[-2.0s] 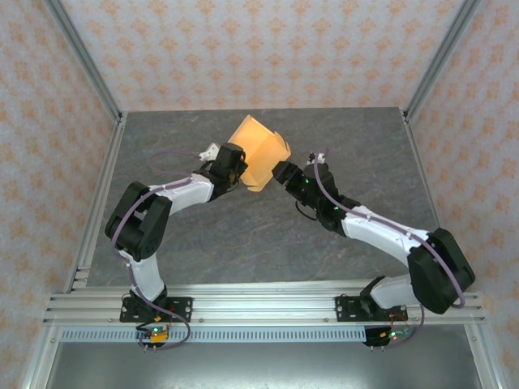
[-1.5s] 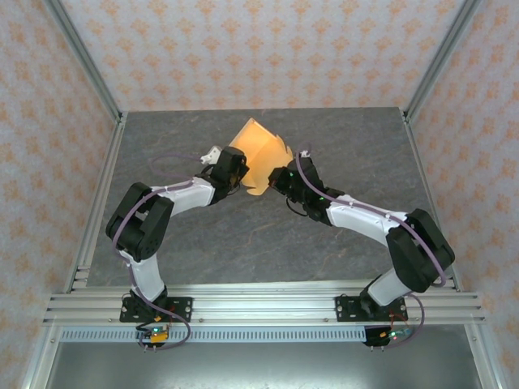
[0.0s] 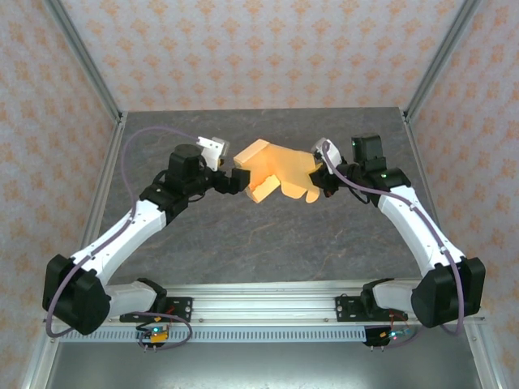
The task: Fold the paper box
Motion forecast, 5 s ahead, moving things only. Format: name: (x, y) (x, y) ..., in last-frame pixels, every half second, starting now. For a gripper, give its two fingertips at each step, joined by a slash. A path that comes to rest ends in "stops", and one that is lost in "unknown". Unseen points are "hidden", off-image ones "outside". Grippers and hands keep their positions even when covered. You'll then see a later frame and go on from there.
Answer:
orange paper box: (275, 169) (276, 182) (275, 176) (274, 170) (271, 154) (268, 143) (272, 144) (272, 147) (273, 151) (275, 154) (277, 157)
robot's left gripper: (224, 162)/(248, 171) (237, 165)/(257, 170) (246, 169)/(254, 171) (248, 165)/(255, 165) (237, 152)/(245, 148) (235, 154)/(241, 146) (239, 153)/(246, 147) (241, 153)/(248, 148) (244, 157)/(252, 152) (246, 162)/(254, 157) (248, 164)/(256, 159)
robot's right gripper: (308, 174)/(308, 174) (307, 181)/(307, 181) (307, 184)/(307, 184) (300, 177)/(309, 168) (323, 153)/(335, 157) (287, 171)/(294, 181) (274, 166)/(278, 169) (271, 168)/(275, 172) (269, 173)/(274, 177) (268, 182)/(271, 184) (273, 184)/(277, 186)

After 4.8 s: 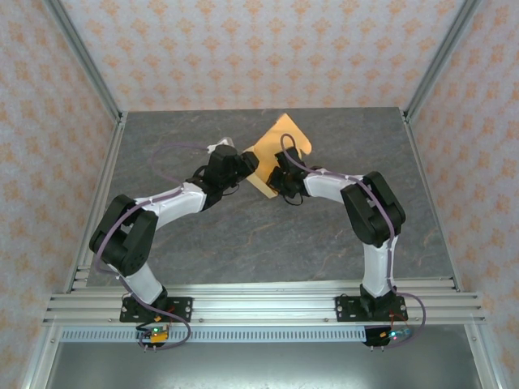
orange paper box: (276, 155) (278, 159) (279, 162) (277, 153) (273, 140) (270, 129) stops
robot's left gripper: (247, 164)/(255, 158) (247, 168)/(255, 162) (249, 169)/(256, 163) (247, 165)/(254, 159) (246, 155)/(248, 146) (248, 151)/(248, 142) stops
robot's right gripper: (271, 183)/(274, 185) (275, 186)/(278, 188) (278, 187)/(283, 189) (275, 164)/(288, 171) (307, 157)/(312, 177) (307, 133)/(297, 153) (302, 129)/(295, 144) (298, 128)/(291, 144) (288, 136)/(285, 156) (290, 134)/(286, 150) (292, 134)/(286, 151)

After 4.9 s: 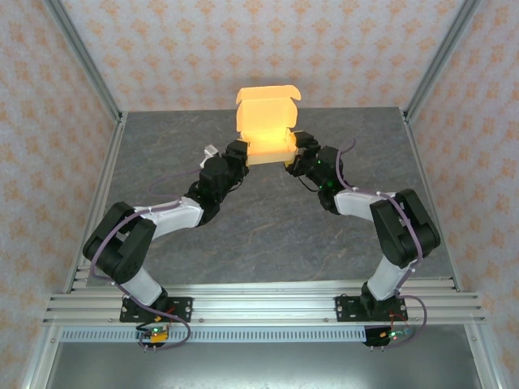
orange paper box: (267, 126) (268, 128) (268, 129) (270, 131) (274, 133) (268, 127) (272, 125) (292, 139) (289, 155) (280, 166) (272, 170)
robot's left gripper: (247, 152)/(247, 143) (247, 152)/(246, 143) (249, 154)/(248, 145) (250, 158)/(249, 148) (256, 158)/(255, 149) (247, 153)/(246, 144) (246, 145)/(248, 138) (263, 141)/(268, 139) (253, 173)/(258, 168) (254, 171)/(260, 168) (241, 187)/(255, 178)
robot's right gripper: (292, 134)/(286, 152) (290, 137)/(287, 148) (291, 139)/(290, 149) (291, 143)/(291, 152) (298, 144)/(301, 153) (303, 139)/(307, 158) (308, 140)/(311, 157) (337, 149)/(351, 157) (344, 152)/(362, 162) (310, 186)/(325, 188) (316, 179)/(333, 183)

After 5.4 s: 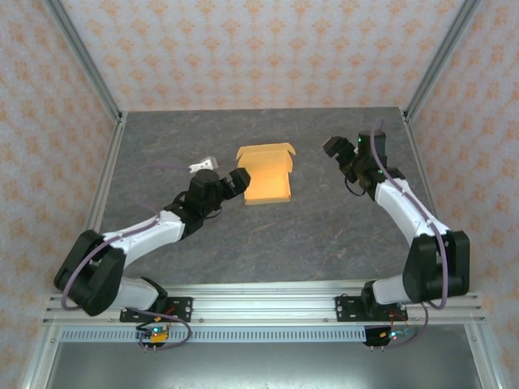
orange paper box: (266, 173) (267, 174) (267, 175) (265, 175) (262, 174) (260, 173) (260, 173) (272, 177) (275, 181) stops
robot's left gripper: (223, 184)/(245, 173) (214, 161)/(226, 142) (234, 170)/(240, 154) (240, 167)/(245, 151) (219, 159)/(230, 135) (230, 160)/(239, 141) (239, 159)/(245, 144) (246, 171)/(250, 159) (245, 182)/(251, 167) (247, 174)/(253, 157) (249, 174)/(258, 153)
robot's right gripper: (328, 147)/(343, 164) (302, 142)/(307, 165) (287, 145)/(290, 164) (286, 152)/(288, 170) (284, 153)/(286, 172) (283, 150)/(285, 170) (281, 151)/(283, 170) (281, 157)/(285, 175) (283, 166)/(289, 186) (296, 153)/(305, 172) (292, 157)/(301, 173)

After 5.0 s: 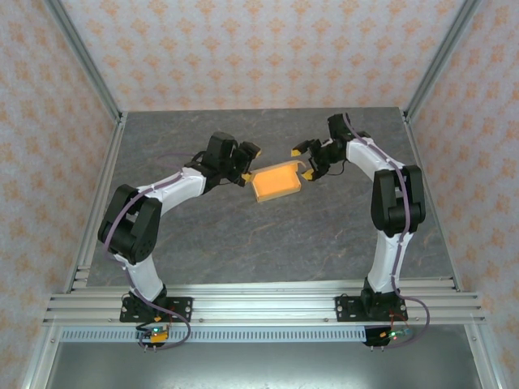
orange paper box: (276, 181) (276, 181) (278, 180) (280, 180) (282, 180) (284, 179) (284, 179) (282, 182) (280, 187) (279, 186) (269, 189)
robot's left gripper: (251, 173)/(259, 153) (248, 180)/(258, 159) (255, 176)/(263, 157) (248, 187)/(259, 163) (258, 179)/(267, 159) (261, 185)/(271, 164) (255, 195)/(268, 172) (255, 194)/(268, 171) (231, 178)/(242, 154) (232, 197)/(249, 177) (234, 199)/(249, 178)
robot's right gripper: (293, 157)/(301, 174) (290, 157)/(298, 172) (286, 157)/(293, 170) (287, 156)/(297, 172) (297, 154)/(307, 168) (292, 157)/(300, 168) (292, 157)/(304, 170) (290, 160)/(302, 174) (295, 168)/(303, 186) (322, 142)/(331, 157) (297, 178)/(299, 182)

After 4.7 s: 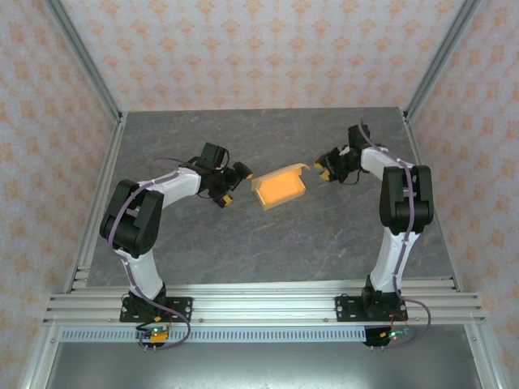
orange paper box: (279, 186) (261, 192) (263, 190) (265, 186) (266, 185) (269, 186) (272, 185) (274, 190) stops
robot's left gripper: (233, 198)/(249, 178) (218, 196)/(231, 174) (228, 194)/(239, 172) (240, 189)/(248, 170) (235, 186)/(244, 165) (241, 180)/(249, 160) (250, 186)/(258, 165) (250, 187)/(257, 174) (243, 187)/(253, 178) (240, 186)/(253, 181) (235, 181)/(250, 178)
robot's right gripper: (315, 166)/(320, 173) (286, 188)/(287, 191) (299, 160)/(303, 170) (283, 171)/(289, 181) (288, 163)/(294, 176) (286, 155)/(291, 169) (279, 154)/(284, 167) (288, 164)/(296, 177) (297, 163)/(306, 176) (290, 170)/(303, 178) (294, 184)/(308, 189)

